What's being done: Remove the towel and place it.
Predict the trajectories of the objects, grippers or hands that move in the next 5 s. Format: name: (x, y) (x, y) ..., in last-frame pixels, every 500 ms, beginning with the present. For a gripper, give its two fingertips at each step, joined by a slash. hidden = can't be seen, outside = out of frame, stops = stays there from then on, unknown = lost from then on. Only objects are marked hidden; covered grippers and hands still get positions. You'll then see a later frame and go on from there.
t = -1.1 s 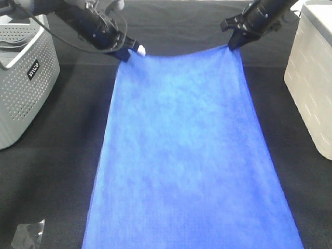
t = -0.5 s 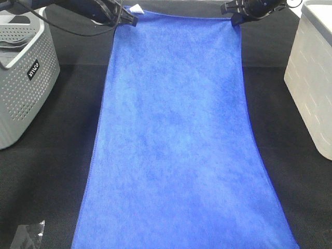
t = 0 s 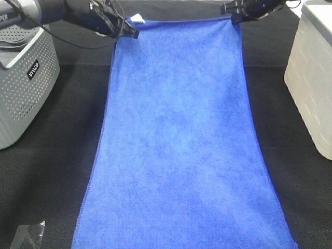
blue towel: (179, 148) (179, 161) (180, 167) (180, 170) stops
left gripper: (136, 37)/(139, 33) (138, 55)/(140, 52) (138, 59)/(140, 56) (133, 55)/(140, 52) (128, 50)/(139, 47) outside outside outside outside outside outside
right gripper: (232, 21)/(234, 23) (227, 47)/(230, 49) (221, 54)/(224, 57) (222, 51)/(236, 51) (226, 45)/(251, 42) outside outside outside outside outside outside

